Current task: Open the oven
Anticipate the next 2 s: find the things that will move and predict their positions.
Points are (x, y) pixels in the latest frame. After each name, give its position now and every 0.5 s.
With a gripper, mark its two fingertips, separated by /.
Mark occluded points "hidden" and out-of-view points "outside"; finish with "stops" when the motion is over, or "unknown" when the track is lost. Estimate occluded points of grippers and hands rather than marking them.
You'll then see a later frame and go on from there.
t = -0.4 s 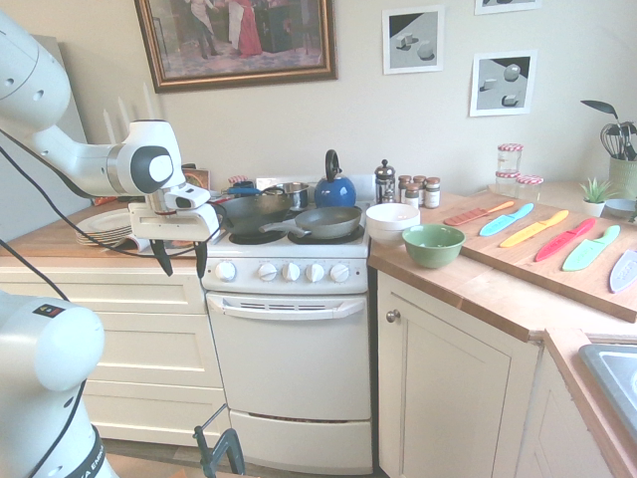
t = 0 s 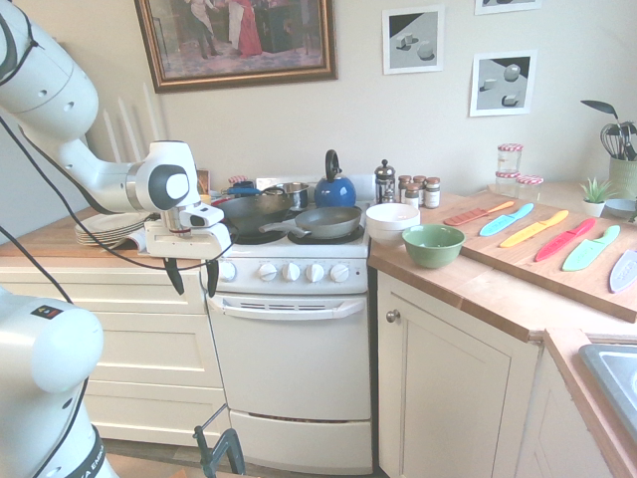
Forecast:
robot gripper: (181, 294)/(211, 297) (226, 317)/(253, 320) (243, 307)/(268, 311) (248, 310)/(274, 312) (235, 342)/(264, 345)

